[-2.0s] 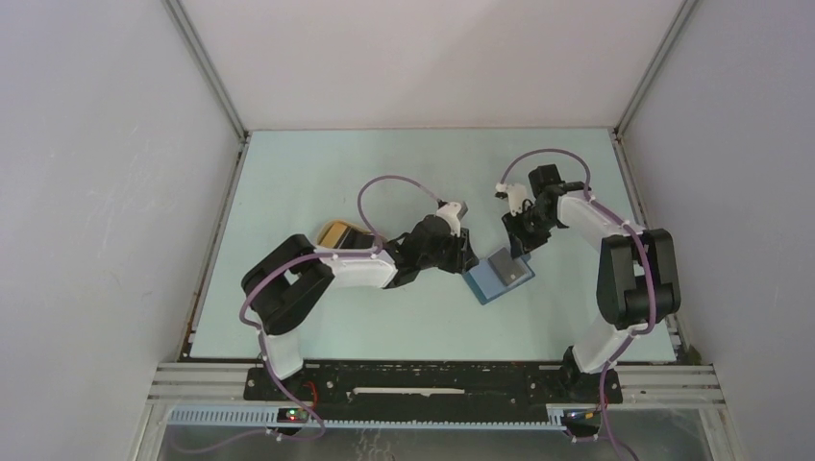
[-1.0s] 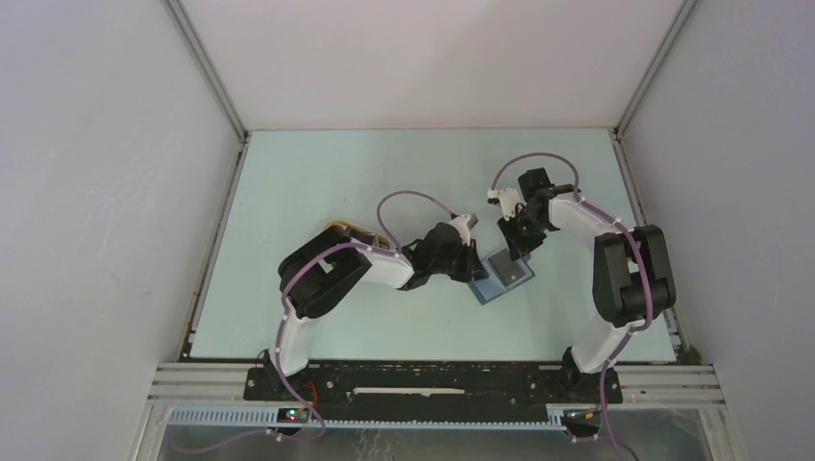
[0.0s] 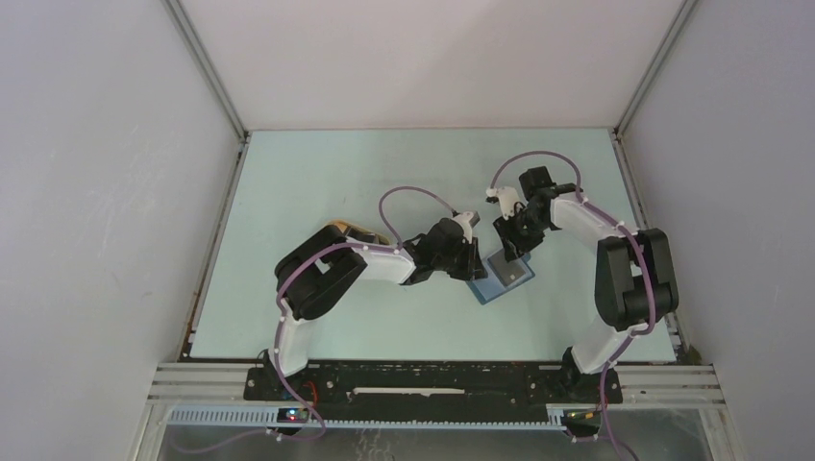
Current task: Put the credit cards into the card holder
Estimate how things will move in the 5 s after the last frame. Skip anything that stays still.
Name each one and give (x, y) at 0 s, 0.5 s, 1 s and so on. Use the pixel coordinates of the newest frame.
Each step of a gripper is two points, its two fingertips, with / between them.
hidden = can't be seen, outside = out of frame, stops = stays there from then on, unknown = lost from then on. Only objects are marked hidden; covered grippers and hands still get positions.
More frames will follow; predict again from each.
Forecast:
robot's left gripper: (483, 274)/(486, 275) (484, 268)/(488, 269) (448, 241)/(455, 244) (356, 211)/(384, 216) (349, 232)/(377, 239) stops
robot's right gripper: (507, 260)/(515, 254) (506, 256)/(516, 248) (503, 244)/(512, 232) (479, 251)/(489, 222) (474, 265)/(481, 240) stops

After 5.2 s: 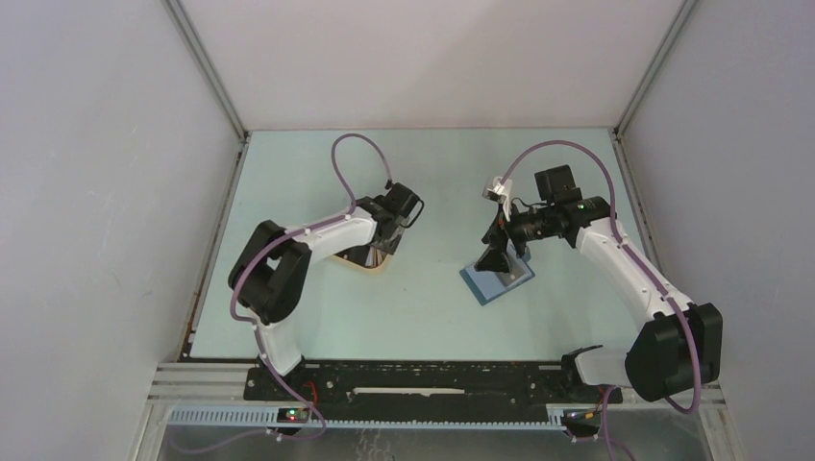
robot's left gripper: (357, 235)/(380, 245) (359, 238)/(379, 247) (363, 241)/(372, 243) (358, 241)/(367, 242) (355, 240)/(360, 240) stops
robot's right gripper: (475, 266)/(482, 242) (475, 266)/(482, 242) (475, 267)/(482, 242) (475, 267)/(482, 242) (476, 267)/(482, 242) (476, 269)/(482, 244) (476, 269)/(481, 244) (476, 269)/(481, 244) (475, 269)/(479, 245) (384, 246)/(394, 238) (361, 230)/(372, 233)

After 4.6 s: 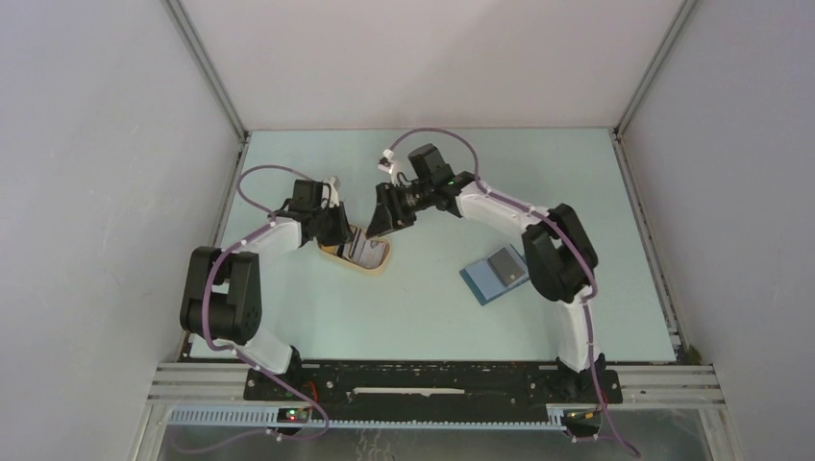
white credit card: (355, 245) (355, 245) (355, 245) (355, 245) (355, 245) (357, 245) (363, 248) (367, 249) (369, 248) (373, 247) (389, 244)
robot's left gripper: (351, 241)/(355, 241) (352, 241)/(355, 240) (353, 241)/(356, 240) (354, 241)/(357, 240) (354, 241)/(357, 240) (354, 241)/(357, 240) (354, 241)/(356, 241) (352, 243)/(357, 242) (351, 246)/(356, 245) (337, 237)/(351, 234) (330, 226)/(348, 223)
robot's right gripper: (368, 235)/(378, 233) (357, 226)/(369, 229) (353, 230)/(368, 233) (356, 229)/(369, 232) (358, 230)/(366, 232) (360, 232)/(361, 232) (367, 234)/(367, 234) (369, 237)/(369, 237) (373, 233)/(373, 233) (378, 229)/(378, 229) (398, 224)/(398, 224)

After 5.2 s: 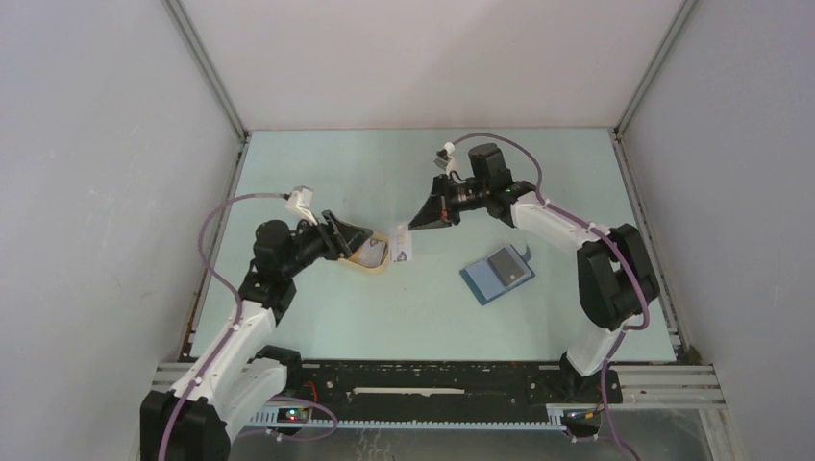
white credit card: (401, 243) (412, 239) (412, 243) (417, 248) (439, 249) (452, 243) (455, 251) (452, 257) (451, 261) (444, 278) (453, 270)
robot's left gripper: (356, 231)/(371, 231) (398, 240)/(405, 241) (406, 239)/(406, 239) (411, 242)/(411, 242) (431, 242)/(431, 242) (448, 241)/(448, 241) (436, 238)/(437, 241) (436, 248)/(437, 254) (443, 249)/(443, 249) (433, 270)/(433, 270) (439, 264)/(439, 264)
robot's right gripper: (411, 226)/(411, 226) (422, 222)/(422, 222) (420, 227)/(420, 227) (443, 229)/(443, 222) (469, 272)/(469, 253) (460, 259)/(459, 255) (463, 263)/(463, 263) (460, 270)/(460, 270) (458, 272)/(458, 272) (486, 260)/(491, 241) (497, 252)/(508, 237)

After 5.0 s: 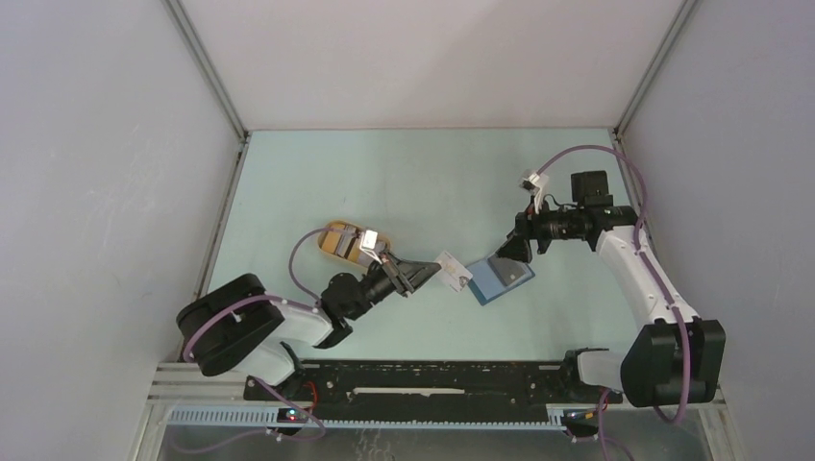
white credit card: (453, 270) (461, 265) (480, 261) (484, 267) (485, 270) (485, 271) (484, 273) (484, 275) (489, 274) (496, 276) (501, 276)
robot's left gripper: (439, 264)/(439, 264) (446, 256)/(446, 256) (468, 249)/(468, 249) (474, 259)/(474, 259) (474, 261)/(474, 261) (473, 265)/(473, 265) (472, 267)/(472, 267) (471, 270)/(471, 270) (476, 269)/(476, 269) (484, 270)/(484, 270) (486, 272)/(486, 272)
robot's right gripper: (497, 253)/(507, 238) (502, 251)/(516, 240) (510, 258)/(523, 253) stops

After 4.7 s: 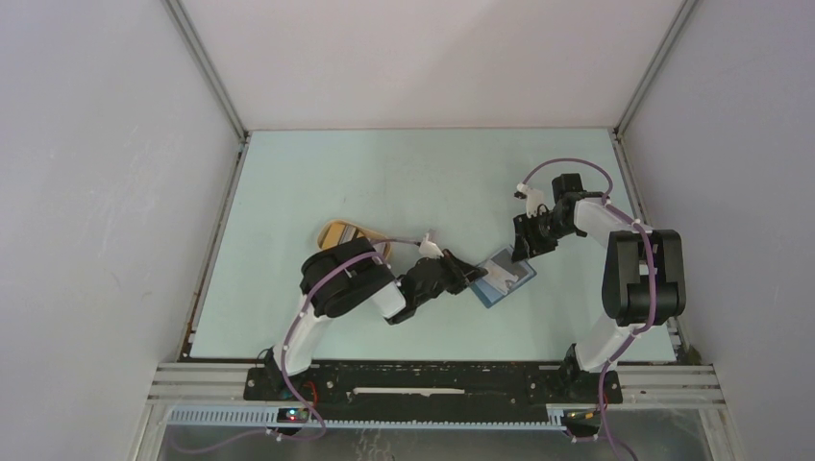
white credit card: (499, 276) (502, 276) (504, 276) (507, 276) hidden hidden hidden hidden hidden hidden (511, 261)
robot's left gripper: (486, 272)/(486, 272) (487, 271)/(487, 271) (493, 269)/(493, 269) (494, 269)/(494, 269) (494, 270)/(494, 269) (493, 270)/(494, 269) (492, 270)/(497, 265) (492, 270)/(497, 264) (492, 270)/(496, 264) (484, 273)/(489, 267) (465, 286)/(471, 285)
robot's right gripper: (513, 260)/(522, 257) (512, 260)/(521, 257) (511, 260)/(520, 257) (505, 252)/(517, 240) (495, 292)/(495, 292) (497, 290)/(497, 290) (508, 272)/(508, 272) (496, 280)/(496, 280) (502, 275)/(502, 275) (507, 266)/(507, 266) (505, 270)/(516, 243)

